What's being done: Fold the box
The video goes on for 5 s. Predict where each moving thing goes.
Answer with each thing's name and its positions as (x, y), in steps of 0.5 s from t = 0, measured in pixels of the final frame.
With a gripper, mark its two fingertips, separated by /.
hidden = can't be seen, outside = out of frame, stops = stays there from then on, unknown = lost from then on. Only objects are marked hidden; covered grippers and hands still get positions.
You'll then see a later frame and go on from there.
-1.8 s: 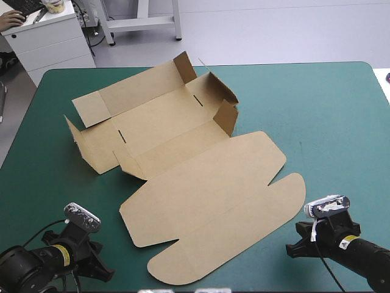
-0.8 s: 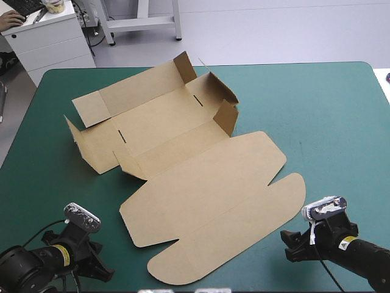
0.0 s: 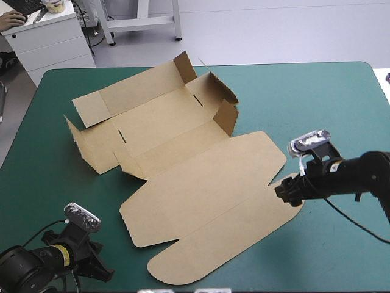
brown cardboard box: (188, 169) (188, 169) (188, 169) (188, 169) (189, 168) (192, 157) (195, 145) (179, 152) (200, 191) (206, 199) (206, 204)
left gripper: (99, 250)/(94, 247) (99, 250)/(94, 247) (99, 250)/(94, 247) (99, 250)/(94, 247) (99, 249)/(95, 246) (100, 244)/(95, 241) (99, 227)/(95, 223) (86, 203)/(81, 200) (83, 204)/(78, 201) stops
right gripper: (276, 191)/(294, 178) (251, 142)/(266, 130) (229, 112)/(241, 103) (217, 116)/(232, 106) (220, 113)/(224, 110) (220, 99)/(224, 96) (222, 85)/(226, 82) (198, 87)/(201, 84) (198, 123)/(200, 119) (198, 130)/(199, 126) (201, 132)/(205, 117)

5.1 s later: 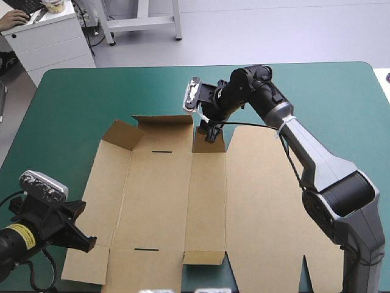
left gripper: (83, 205)/(79, 202) (83, 204)/(79, 201) (82, 202)/(77, 199) (74, 194)/(69, 191) (86, 186)/(81, 183) (119, 162)/(115, 159) (108, 156)/(104, 152) (47, 144)/(46, 139) (56, 164)/(55, 159) (91, 199)/(90, 194) (108, 210)/(98, 209)
right gripper: (202, 134)/(207, 115) (237, 113)/(252, 94) (281, 112)/(295, 98) (304, 175)/(316, 163) (322, 214)/(326, 208) (325, 228)/(328, 223) (325, 230)/(328, 225) (329, 229)/(332, 224) stops

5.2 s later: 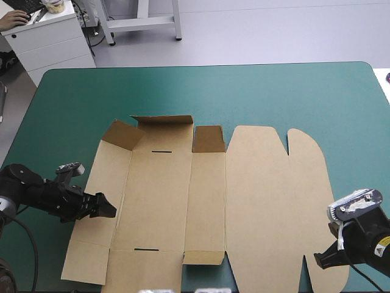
brown cardboard box: (206, 205) (207, 205) (201, 195) (195, 184) (205, 178) (221, 180) (223, 192) (223, 200) (222, 203) (218, 204) (218, 204)
left gripper: (115, 214)/(101, 215) (113, 222)/(110, 223) (108, 200)/(105, 200) (102, 175)/(100, 177) (114, 151)/(111, 151) (142, 130)/(139, 128) (166, 122)/(164, 119) (175, 125)/(172, 123) (178, 130)/(174, 128) stops
right gripper: (329, 228)/(332, 223) (329, 228)/(332, 223) (329, 226)/(332, 221) (329, 223)/(332, 218) (329, 222)/(332, 217) (329, 221)/(332, 216) (329, 219)/(332, 214) (329, 215)/(332, 211) (329, 215)/(332, 210) (325, 206)/(346, 199) (296, 139)/(307, 128)

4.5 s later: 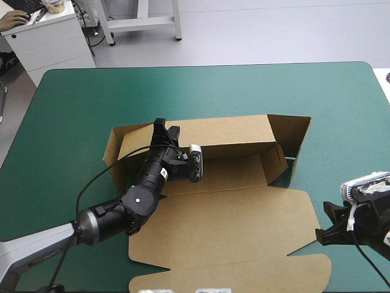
left gripper: (177, 129)/(173, 128) (177, 129)/(173, 128) (176, 129)/(173, 127) (176, 129)/(172, 127) (176, 129)/(172, 127) (176, 129)/(172, 127) (176, 129)/(172, 127) (175, 129)/(172, 127) (175, 129)/(172, 127) (175, 129)/(172, 127) (183, 144)/(182, 130)
right gripper: (324, 206)/(347, 198) (294, 134)/(304, 122) (286, 118)/(293, 110) (279, 105)/(284, 100) (282, 122)/(286, 118) (282, 140)/(285, 136) (280, 158)/(283, 153) (274, 165)/(278, 159) (262, 162)/(277, 152) (257, 157)/(267, 149) (262, 151)/(265, 147)

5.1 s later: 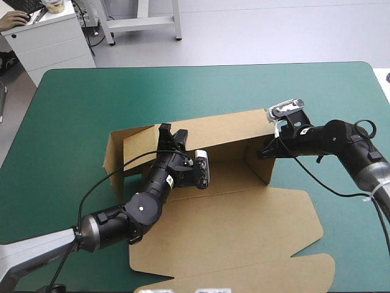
brown cardboard box: (218, 204) (224, 193) (226, 195) (227, 197) (229, 198) (231, 199) (232, 200) (228, 197) (223, 193) (222, 190) (222, 188)
left gripper: (184, 145)/(183, 131) (213, 164)/(206, 146) (190, 158)/(164, 131) (123, 125)/(100, 110) (102, 132)/(76, 121) (81, 141)/(52, 133) (67, 138)/(54, 134) (66, 135)/(59, 132) stops
right gripper: (262, 150)/(265, 147) (264, 140)/(267, 136) (264, 142)/(268, 139) (264, 143)/(268, 140) (267, 143)/(270, 140) (269, 143)/(272, 140) (265, 141)/(269, 138) (257, 135)/(264, 131) (250, 127)/(260, 122) (254, 121)/(266, 115) (257, 119)/(270, 112)

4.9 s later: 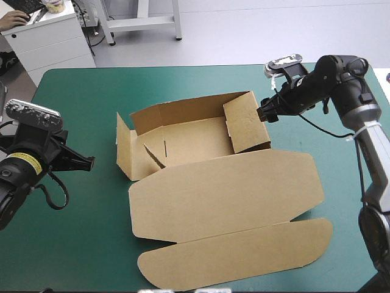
brown cardboard box: (222, 188) (222, 188) (234, 180) (246, 171) (253, 169) (258, 169) (261, 168) (260, 168) (258, 168) (260, 167) (260, 161)
left gripper: (66, 133)/(61, 131) (69, 135)/(64, 132) (69, 135)/(64, 132) (68, 135)/(63, 132) (76, 138)/(71, 136) (87, 143)/(82, 140) (99, 145)/(95, 142) (116, 144)/(114, 140) (134, 142)/(132, 138) (152, 134)/(152, 130) (162, 125)/(161, 119)
right gripper: (259, 118)/(272, 111) (242, 123)/(257, 116) (258, 111)/(267, 105) (274, 98)/(279, 94) (293, 95)/(297, 91) (313, 95)/(317, 91) (326, 95)/(330, 90) (325, 94)/(329, 89) (324, 94)/(328, 89) (326, 94)/(329, 89) (315, 89)/(319, 85)

